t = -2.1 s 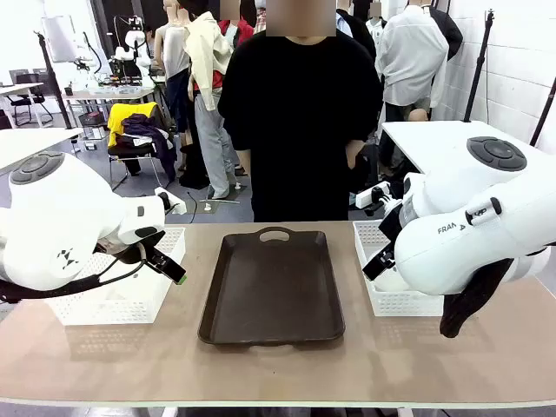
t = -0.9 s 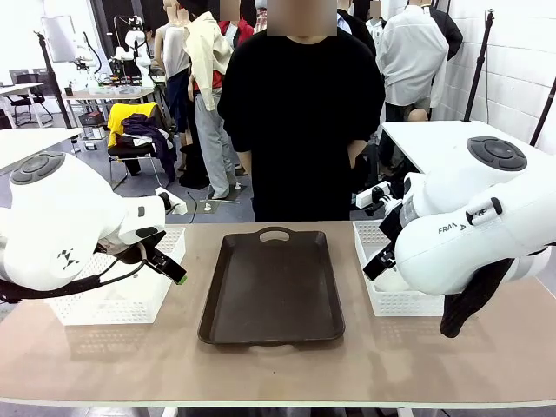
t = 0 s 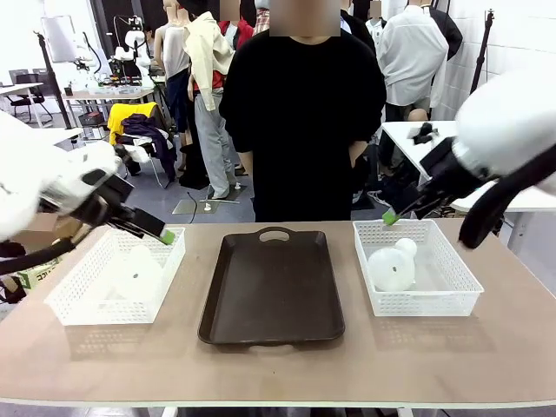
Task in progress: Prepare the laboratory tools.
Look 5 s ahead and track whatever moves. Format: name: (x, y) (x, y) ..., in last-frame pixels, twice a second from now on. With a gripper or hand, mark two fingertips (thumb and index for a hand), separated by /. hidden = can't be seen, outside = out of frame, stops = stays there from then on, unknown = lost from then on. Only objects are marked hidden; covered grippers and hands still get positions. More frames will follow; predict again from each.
hand on the right: outside outside outside outside (332, 223)/(338, 234) (368, 194)/(375, 204) (380, 177)/(389, 194) (363, 180)/(373, 206) stops
robot's left gripper: (171, 242)/(145, 234) (140, 202)/(131, 217) (125, 194)/(126, 218) (123, 203)/(131, 232) (61, 180)/(87, 220) (82, 179)/(102, 219) stops
robot's right gripper: (416, 216)/(386, 221) (440, 205)/(435, 180) (443, 221)/(441, 192) (445, 217)/(444, 187) (484, 205)/(496, 167) (476, 209)/(487, 172) (476, 210)/(487, 172) (476, 210)/(487, 172) (476, 210)/(487, 172) (479, 191)/(478, 152) (461, 196)/(434, 167)

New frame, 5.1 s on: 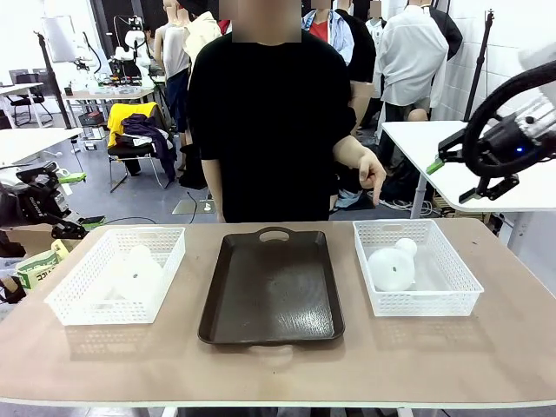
hand on the left: (226, 229)/(222, 239) (227, 229)/(223, 239) (228, 228)/(224, 238) (227, 229)/(223, 239) (225, 229)/(222, 239) (224, 229)/(221, 239) (224, 229)/(220, 239) (230, 227)/(226, 237) (240, 224)/(236, 234) (250, 221)/(245, 231) (259, 218)/(254, 227)
hand on the right: (365, 180)/(376, 206) (367, 180)/(380, 205) (367, 178)/(380, 202) (366, 178)/(379, 202) (358, 188)/(369, 209) (346, 203)/(354, 219) (334, 218)/(340, 230) (335, 223)/(339, 233) (344, 222)/(349, 232) (353, 221)/(358, 231) (359, 220)/(364, 230)
robot's right gripper: (458, 201)/(428, 173) (455, 213)/(418, 191) (457, 211)/(421, 188) (453, 214)/(411, 202) (441, 235)/(403, 222) (435, 247)/(402, 229) (432, 246)/(398, 230) (424, 252)/(390, 240) (424, 255)/(391, 243) (427, 258)/(395, 246) (421, 260)/(402, 253)

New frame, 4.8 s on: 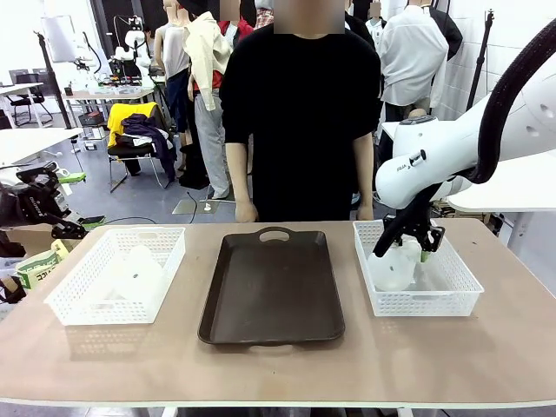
translucent plastic conical flask: (394, 265) (395, 265) (396, 265) (396, 265) (396, 265) (398, 260) (402, 247) (404, 235) stops
hand on the left: (257, 219)/(252, 228) (262, 217)/(258, 226) (276, 198)/(274, 207) (288, 202)/(284, 212) (295, 194)/(293, 205) (291, 184)/(292, 197) (274, 188)/(269, 212) (268, 190)/(262, 215) (264, 191)/(257, 217) stops
robot's right gripper: (424, 260)/(399, 251) (422, 260)/(403, 253) (423, 260)/(404, 254) (423, 260)/(404, 254) (423, 260)/(404, 254) (423, 260)/(404, 254) (430, 249)/(411, 242) (433, 224)/(413, 216) (433, 229)/(413, 221) (432, 228)/(412, 220) (427, 224)/(407, 216)

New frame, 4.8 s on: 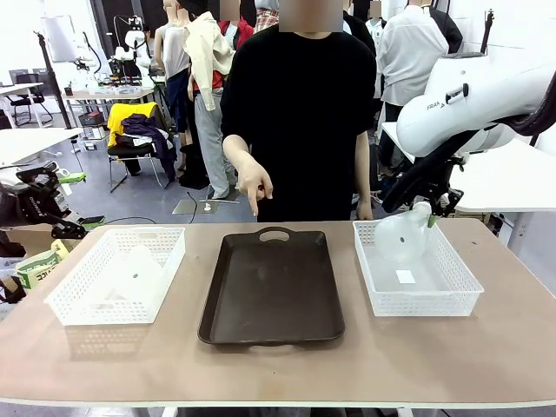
translucent plastic conical flask: (402, 234) (402, 234) (401, 231) (379, 215) (349, 215) (324, 231) (299, 247) (288, 253) stops
hand on the left: (262, 190)/(255, 215) (263, 191)/(256, 216) (263, 191)/(256, 216) (261, 192)/(253, 215) (255, 188)/(244, 197) (249, 179)/(233, 167) (243, 170)/(221, 138) (240, 169)/(217, 128) (238, 171)/(217, 131) (230, 167)/(212, 142) (232, 183)/(214, 166)
robot's right gripper: (429, 225)/(409, 217) (429, 226)/(408, 219) (428, 221)/(408, 214) (408, 205)/(387, 198) (338, 194)/(316, 189) (299, 225)/(278, 224) (293, 235)/(273, 235) stops

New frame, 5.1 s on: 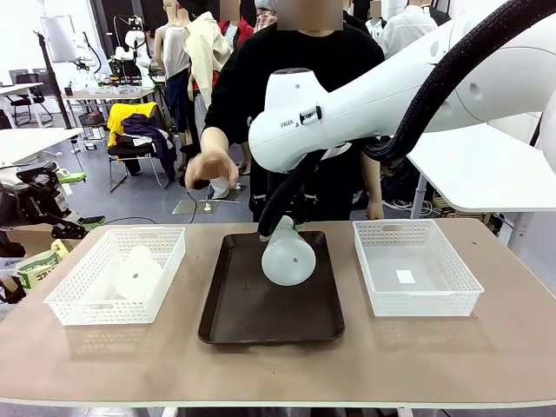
translucent plastic conical flask: (288, 254) (288, 254) (288, 254) (288, 254) (288, 254) (279, 231) (260, 214) (263, 213) (272, 215) (268, 219) (263, 223)
hand on the left: (233, 187)/(215, 172) (235, 208)/(223, 189) (235, 214)/(221, 194) (234, 210)/(223, 208) (234, 204)/(227, 225) (239, 198)/(235, 209) (234, 212)/(230, 221) (232, 217)/(228, 226) (232, 218)/(228, 228) outside outside
hand on the right: (367, 215)/(372, 225) (369, 215)/(374, 224) (369, 214)/(374, 223) (369, 214)/(373, 224) (368, 215)/(372, 224) (358, 217)/(363, 228) (352, 219)/(356, 230) (344, 221)/(348, 231) (334, 222)/(339, 232) outside outside
robot's right gripper: (294, 235)/(273, 235) (294, 235)/(273, 235) (294, 235)/(273, 235) (294, 235)/(273, 235) (294, 235)/(273, 235) (275, 216)/(254, 217) (242, 190)/(227, 189) (234, 182)/(230, 182) (244, 189)/(241, 190) (240, 192)/(239, 194) (242, 190)/(250, 196)

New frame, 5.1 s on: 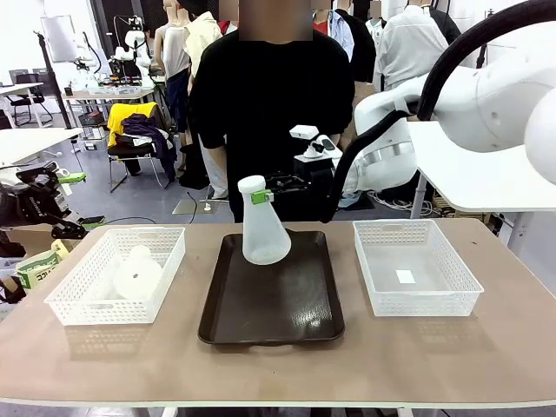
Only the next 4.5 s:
translucent plastic conical flask: (262, 224) (259, 231) (262, 219) (265, 227) (270, 236) (270, 241) (271, 244) stops
robot's right gripper: (244, 192)/(252, 198) (245, 199)/(252, 207) (252, 188)/(255, 198) (256, 197)/(257, 205) (262, 205)/(263, 213) (264, 203)/(266, 214) (267, 201)/(269, 214) (266, 204)/(269, 217) (269, 210)/(272, 222) (270, 210)/(272, 223)

